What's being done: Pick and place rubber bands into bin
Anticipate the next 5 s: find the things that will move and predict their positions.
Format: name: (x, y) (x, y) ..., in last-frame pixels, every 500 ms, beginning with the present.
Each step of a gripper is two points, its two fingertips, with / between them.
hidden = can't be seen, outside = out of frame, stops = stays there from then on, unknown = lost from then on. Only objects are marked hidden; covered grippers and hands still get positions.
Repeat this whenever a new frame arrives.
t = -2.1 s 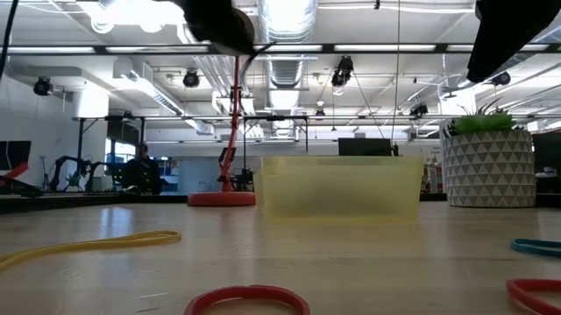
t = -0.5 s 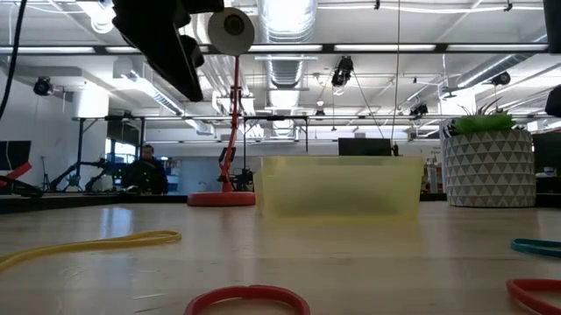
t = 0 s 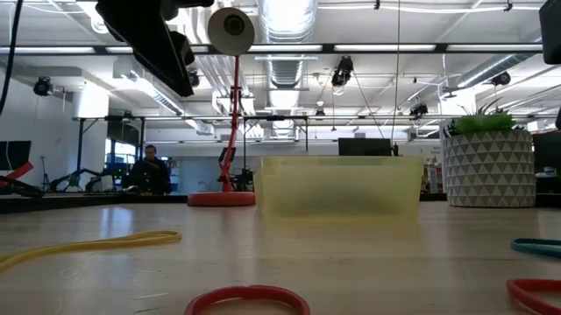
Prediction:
teal rubber band: (538, 248) (538, 248) (433, 162) (328, 70) hidden hidden hidden hidden hidden hidden hidden
robot's left gripper: (189, 94)/(179, 79) (192, 89)/(182, 73) (193, 88)/(183, 72) (173, 92)/(159, 74) (85, 117)/(59, 95) (37, 208)/(20, 196) (28, 219)/(32, 226) (60, 227)/(72, 229) (63, 254)/(75, 258) (45, 283)/(48, 289) (31, 307)/(31, 308)
robot's right gripper: outside outside (453, 147)/(453, 147) (323, 60)/(323, 61) (307, 89)/(321, 99) (340, 67)/(352, 85) (368, 82)/(374, 93) (372, 89)/(376, 97) stops

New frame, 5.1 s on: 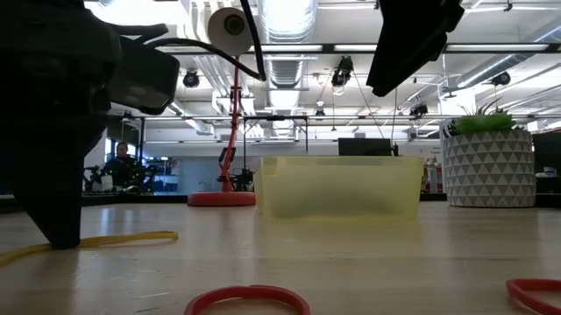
yellow rubber band: (84, 244) (197, 159) (324, 79) hidden hidden hidden hidden hidden hidden hidden hidden
robot's left gripper: (52, 280)/(52, 280) (234, 116)/(234, 116) (315, 90)/(316, 89) (290, 60)/(292, 38) outside outside outside outside outside (6, 229)/(6, 229) (279, 35)/(279, 35)
robot's right gripper: (372, 89)/(376, 97) (442, 47)/(436, 62) outside outside outside outside/(555, 78) outside/(556, 80) outside/(552, 85) outside/(541, 90) outside/(548, 92) outside

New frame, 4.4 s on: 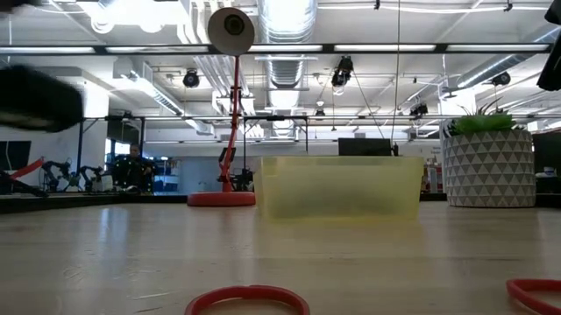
red rubber band: (536, 295) (536, 295) (536, 295) (536, 295) (536, 295) (536, 295) (530, 294) (516, 290) (480, 274) (454, 262) (454, 262)
robot's left gripper: outside (258, 50)/(258, 50) (308, 65)/(308, 65) (301, 106)/(306, 97) (225, 20)/outside (167, 58)/(139, 23) (162, 54)/(131, 15) (162, 53)/(130, 15) (162, 53)/(131, 15) (165, 53)/(135, 16) (167, 53)/(138, 17)
robot's right gripper: outside/(545, 91) outside outside outside outside outside outside outside (384, 196)/(384, 196) (341, 97)/(341, 97) (427, 212)/(405, 209)

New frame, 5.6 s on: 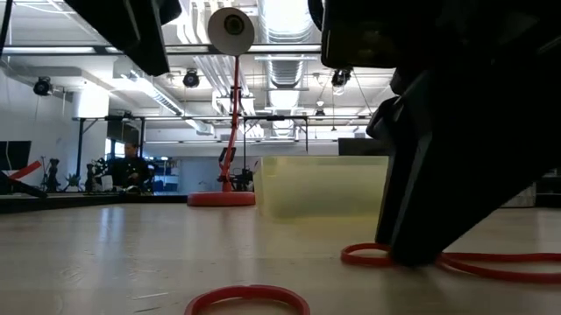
red rubber band: (454, 262) (456, 245) (461, 244) (461, 244) (461, 244) (461, 244) (461, 245) (460, 245) (447, 241) (385, 217) (300, 114)
robot's left gripper: (160, 73)/(130, 45) (156, 82)/(125, 58) (161, 81)/(133, 57) (164, 78)/(136, 51) (162, 82)/(136, 56) (162, 84)/(136, 59) (161, 84)/(137, 58) (161, 84)/(137, 58) (162, 84)/(138, 57) (163, 82)/(139, 55) (167, 79)/(143, 49)
robot's right gripper: (416, 304)/(401, 285) (393, 249)/(393, 249) (337, 57)/(337, 57) (436, 143)/(434, 143) (477, 200)/(435, 188) (470, 209)/(417, 201) (521, 254)/(429, 233) (489, 274)/(427, 254) (389, 256)/(385, 254) (350, 201)/(350, 201) (299, 55)/(299, 55)

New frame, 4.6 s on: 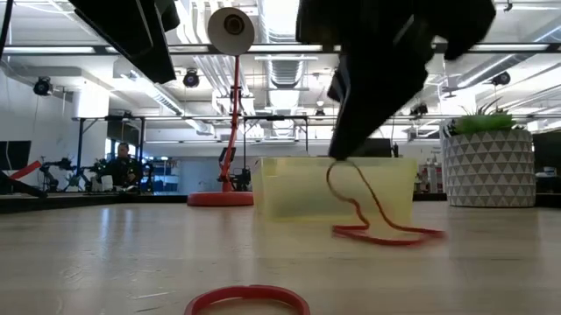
red rubber band: (373, 213) (282, 89) (285, 107) hidden hidden hidden hidden hidden hidden hidden hidden
red rubber band: (247, 302) (247, 302) (247, 302) (247, 302) (247, 302) (247, 302) (247, 302) (247, 302) (247, 302) (235, 298) (188, 282)
robot's left gripper: (165, 80)/(141, 51) (168, 78)/(145, 47) (154, 71)/(126, 29) outside outside (140, 217)/outside outside outside outside (77, 309)/(77, 309) (222, 67)/(222, 67)
robot's right gripper: (335, 164)/(335, 164) (294, 39)/(294, 39) (299, 77)/(299, 77) (333, 77)/(328, 79) (487, 53)/(437, 66) (529, 48)/(478, 72) (516, 54)/(470, 74) (516, 55)/(470, 75) (515, 57)/(470, 76) (516, 59)/(470, 77) (520, 72)/(476, 86)

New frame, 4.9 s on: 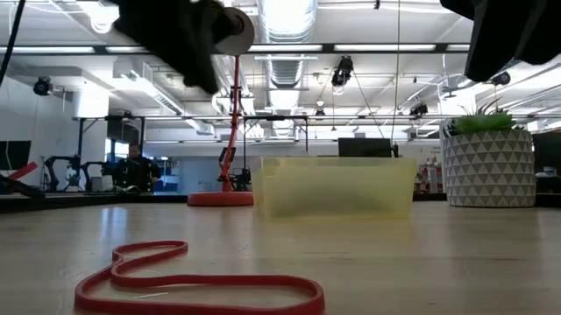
red rubber band: (188, 282) (188, 282) (188, 282) (204, 270) (224, 255) (240, 245) (245, 242) (245, 242) (245, 242) (263, 219) (331, 131)
robot's left gripper: (210, 98)/(210, 98) (132, 98)/(110, 92) (165, 233)/(36, 262) (144, 286)/(99, 302) (182, 279)/(182, 279) (280, 82)/(280, 82) (225, 155)/(213, 155) (248, 206)/(218, 213) (243, 242)/(226, 248) (246, 228)/(246, 228) (323, 67)/(323, 67)
robot's right gripper: (518, 66)/(473, 82) (539, 86)/(490, 97) (542, 97)/(493, 105) (541, 99)/(494, 107) (540, 100)/(494, 107) (537, 103)/(497, 111) (536, 110)/(500, 115) (536, 108)/(508, 118) (535, 107)/(509, 118) (533, 107)/(507, 117) (532, 114)/(504, 120)

